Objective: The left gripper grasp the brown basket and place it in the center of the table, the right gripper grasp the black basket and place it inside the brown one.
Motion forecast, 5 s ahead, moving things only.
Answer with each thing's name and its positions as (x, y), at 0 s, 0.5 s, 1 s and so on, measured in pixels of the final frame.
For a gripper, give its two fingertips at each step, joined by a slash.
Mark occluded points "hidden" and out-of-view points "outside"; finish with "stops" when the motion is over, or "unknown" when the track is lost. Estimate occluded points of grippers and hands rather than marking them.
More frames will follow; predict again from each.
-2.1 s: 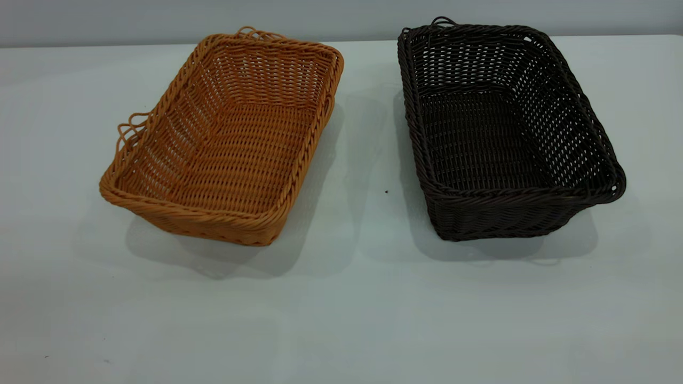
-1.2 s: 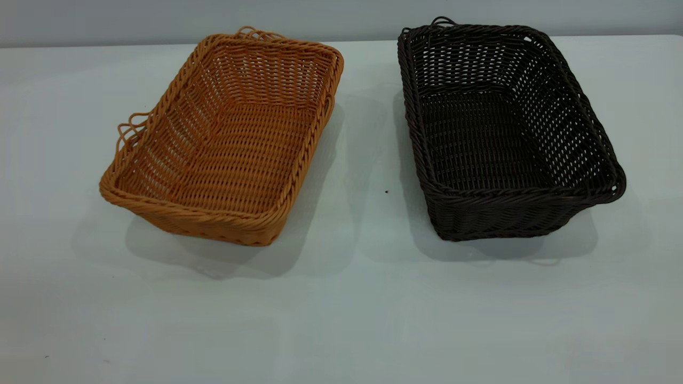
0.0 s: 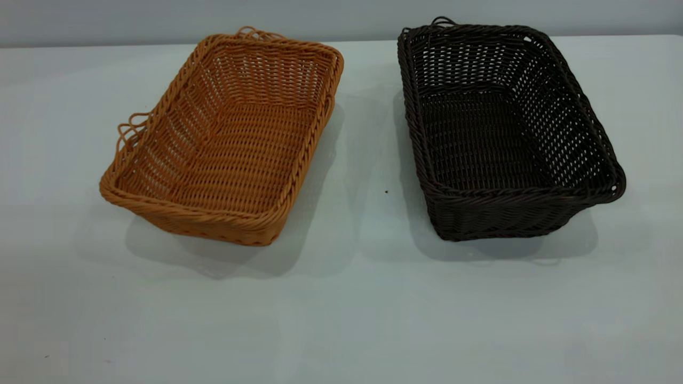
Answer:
brown wicker basket: (225, 139) (225, 139) (225, 139) (225, 139) (225, 139) (225, 139) (225, 139) (225, 137) (225, 135) (226, 134) (254, 152)
black wicker basket: (505, 131) (505, 131) (505, 131) (505, 131) (505, 131) (505, 131) (505, 131) (505, 129) (504, 126) (504, 120) (516, 54)
robot's left gripper: outside outside outside outside outside outside (95, 81)/(137, 81) (154, 127)/(188, 130) (161, 128)/(182, 130) (169, 123)/(175, 123) (216, 100)/(218, 104)
robot's right gripper: outside outside (499, 149)/(545, 194) (446, 137)/(467, 197) (466, 174)/(485, 224) (489, 194)/(507, 239) (497, 191)/(515, 235) (500, 197)/(517, 238) (502, 217)/(512, 240) (508, 195)/(512, 205) (579, 55)/(585, 66)

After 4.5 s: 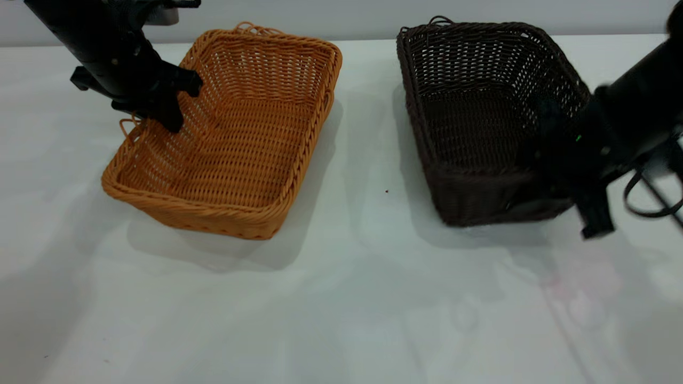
brown wicker basket: (225, 133) (252, 151) (278, 166) (298, 171) (311, 174) (312, 173) (313, 173) stops
black wicker basket: (504, 123) (516, 57) (528, 6) (541, 4) (533, 7) (435, 27) (336, 47) (300, 99) (315, 124) (317, 132) (317, 133)
robot's left gripper: (169, 124)/(175, 124) (213, 100)/(215, 104) (286, 111)/(287, 117) (315, 112)/(315, 120) (318, 88)/(319, 117) outside outside outside outside outside outside
robot's right gripper: (506, 199)/(511, 209) (578, 60)/(584, 70) outside outside outside outside (455, 67)/(465, 74) (436, 127)/(446, 129) (443, 137)/(454, 138) (430, 133)/(464, 137) outside

